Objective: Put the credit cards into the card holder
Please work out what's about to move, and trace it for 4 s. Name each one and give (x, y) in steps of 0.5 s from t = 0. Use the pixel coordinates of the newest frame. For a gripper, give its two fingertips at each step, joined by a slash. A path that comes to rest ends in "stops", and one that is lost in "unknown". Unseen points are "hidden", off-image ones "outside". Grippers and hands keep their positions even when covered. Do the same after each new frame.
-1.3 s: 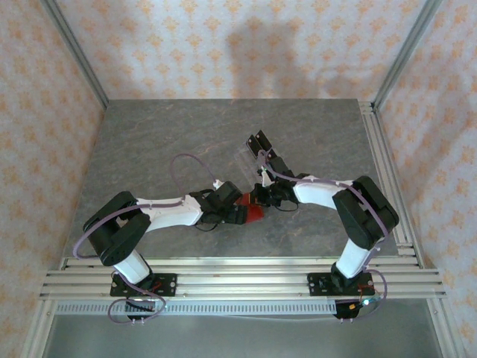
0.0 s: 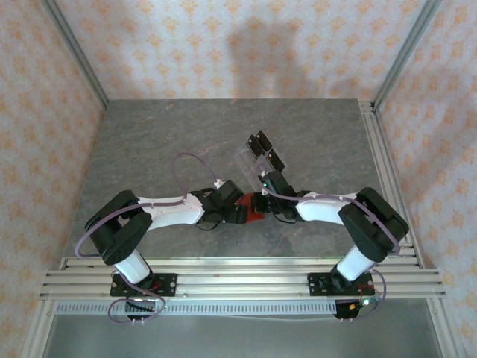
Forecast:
red leather card holder: (251, 208) (251, 208) (251, 208) (251, 208) (256, 209) (261, 211) (265, 212) stops
robot's left gripper: (217, 212)/(242, 214) (217, 211)/(242, 214) (216, 211)/(241, 215) (216, 211)/(241, 215) (216, 211)/(241, 215) (198, 184)/(225, 184) (129, 161)/(159, 153) (130, 175)/(157, 169) (140, 169)/(166, 165)
robot's right gripper: (254, 204)/(254, 204) (255, 206)/(255, 206) (254, 206)/(254, 206) (252, 204)/(260, 204) (253, 204)/(272, 205) (275, 158)/(299, 166) (332, 147)/(357, 161) (332, 172)/(357, 181) (325, 163)/(349, 170)

